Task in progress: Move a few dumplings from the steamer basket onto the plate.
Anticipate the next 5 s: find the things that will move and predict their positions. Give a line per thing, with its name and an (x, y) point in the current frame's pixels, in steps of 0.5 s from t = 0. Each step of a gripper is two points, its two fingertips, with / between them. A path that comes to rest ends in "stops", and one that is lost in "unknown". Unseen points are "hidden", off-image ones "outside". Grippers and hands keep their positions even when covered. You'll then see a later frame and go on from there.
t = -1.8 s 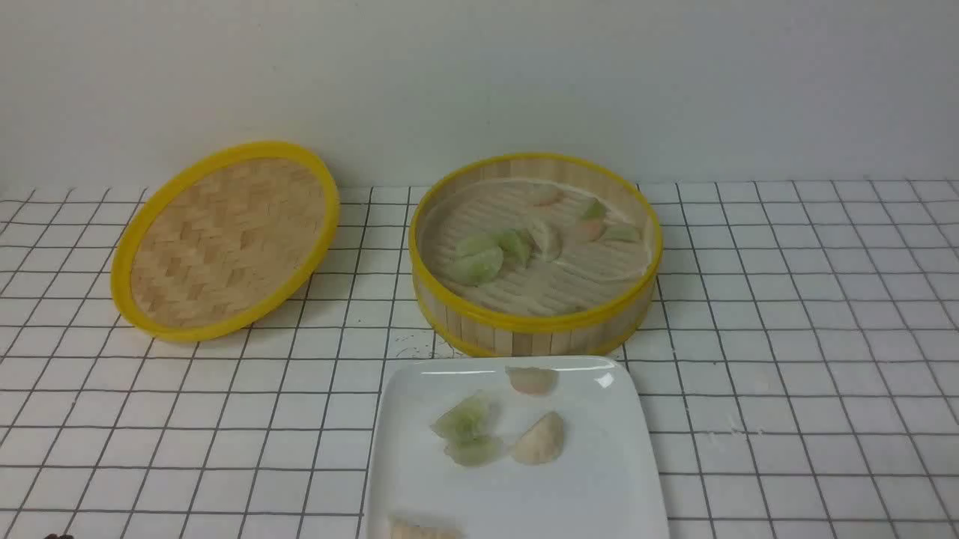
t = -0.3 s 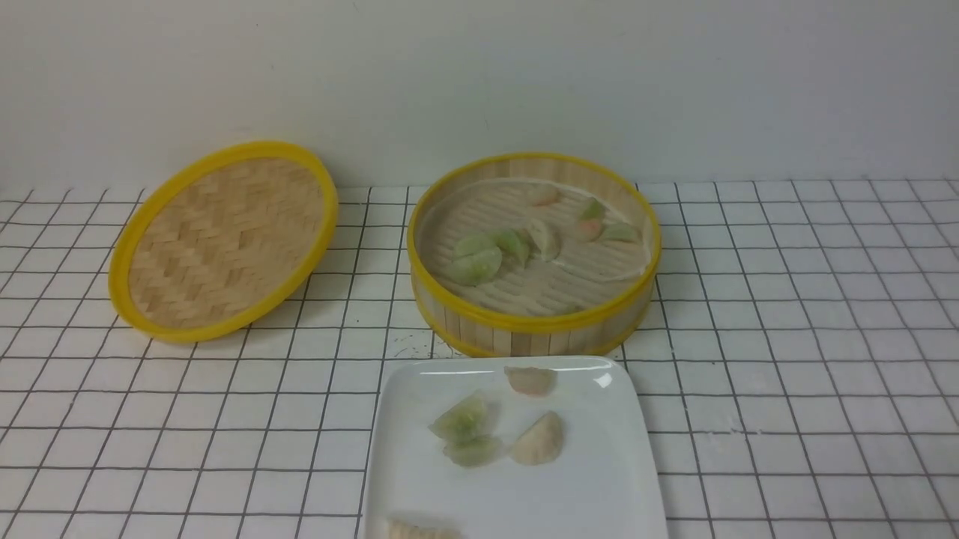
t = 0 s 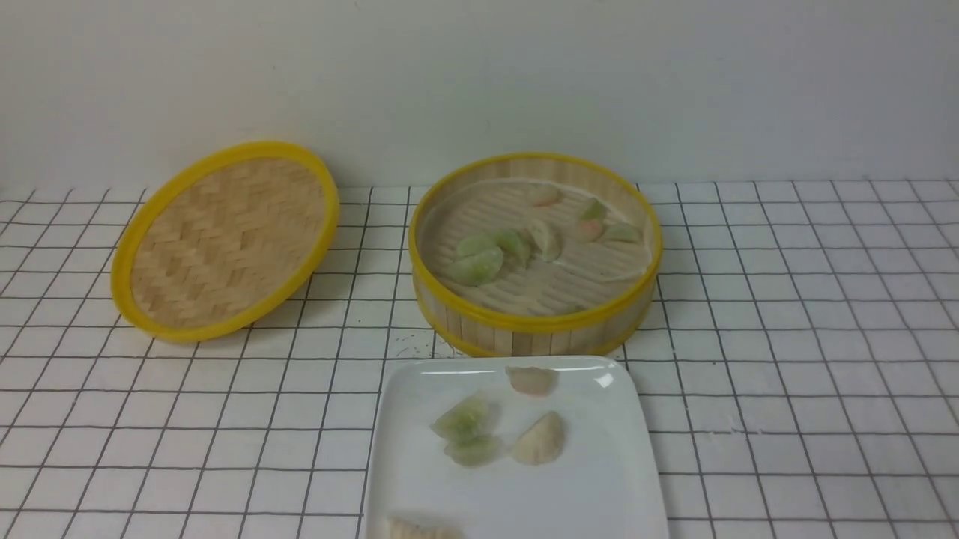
green dumpling: (478, 266) (478, 266) (478, 266) hidden hidden hidden (479, 455) (478, 468) (475, 489) (474, 497) (474, 497)
robot's left gripper: outside (257, 355)/(257, 355) (415, 209)/(416, 209) (454, 241)/(482, 256) (464, 274)/(480, 284) (461, 144)/(479, 154) (429, 390)/(447, 405) (445, 446)/(477, 472) (416, 323)/(418, 324) (244, 294)/(244, 294) (176, 270)/(176, 270)
robot's right gripper: outside outside (931, 401)/(932, 401) (914, 403)/(915, 403) (912, 402)/(913, 402) (901, 397)/(901, 397) (890, 392)/(890, 392) (870, 315)/(871, 315) (661, 175)/(663, 175) (548, 208)/(575, 199) (539, 235)/(556, 229)

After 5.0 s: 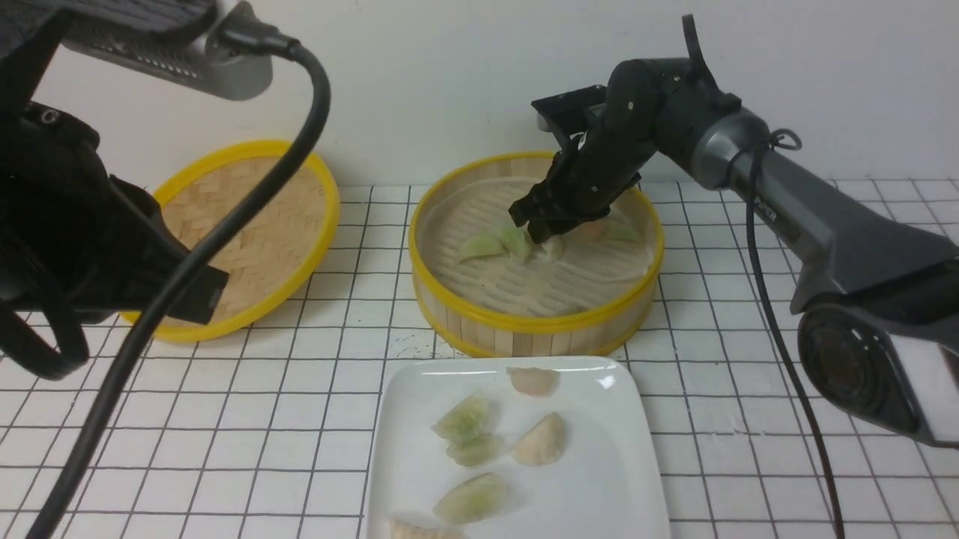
white dumpling: (547, 240) (559, 177) (602, 379) (572, 479) (587, 458) stops
green dumpling: (620, 232) (620, 232) hidden hidden (620, 232) hidden (610, 259) (606, 259) (608, 261) (606, 234) (593, 328)
robot's left gripper: (176, 270)/(176, 270) (154, 258)/(154, 258) (161, 262)/(161, 262) (161, 262)/(161, 262) (161, 262)/(161, 262) (161, 262)/(161, 262) (176, 275)/(176, 275) (173, 301)/(173, 301) stops
robot's right gripper: (539, 235)/(556, 229) (542, 169)/(561, 164) (578, 355)/(600, 346) (531, 442)/(568, 422) (555, 199)/(607, 176) (584, 245)/(626, 218) (580, 255)/(618, 233) (573, 229)/(610, 208) (586, 266)/(623, 246) (587, 264)/(614, 251) (584, 254)/(620, 246)

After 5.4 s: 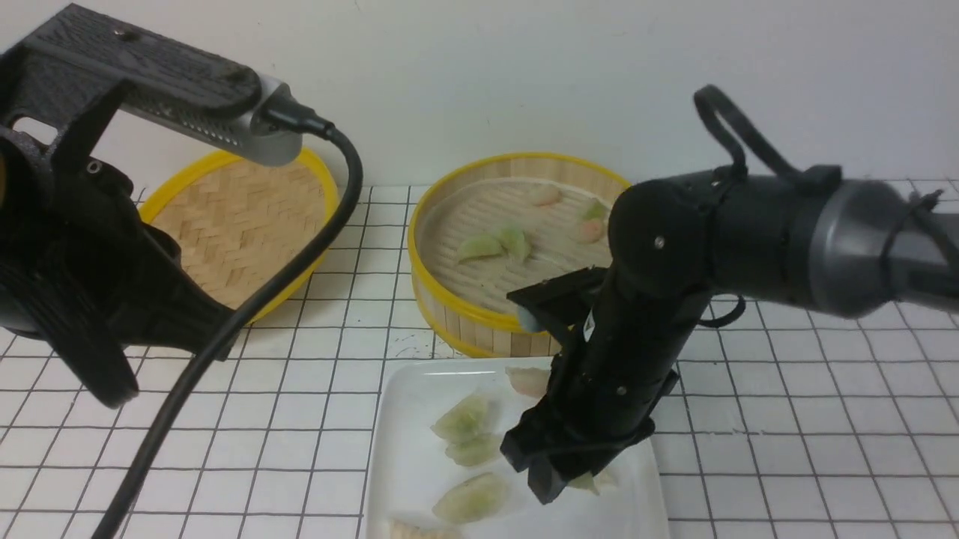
green dumpling: (580, 478) (557, 505) stops
robot's left gripper: (180, 306)/(180, 306) (180, 306)/(180, 306) (186, 310)/(186, 310) (204, 323)/(204, 323) (115, 316)/(115, 316) outside outside (1, 400)/(1, 400) outside stops
robot's right gripper: (548, 484)/(583, 465) (534, 429)/(576, 405) (883, 171)/(883, 170) outside outside outside outside outside outside outside outside

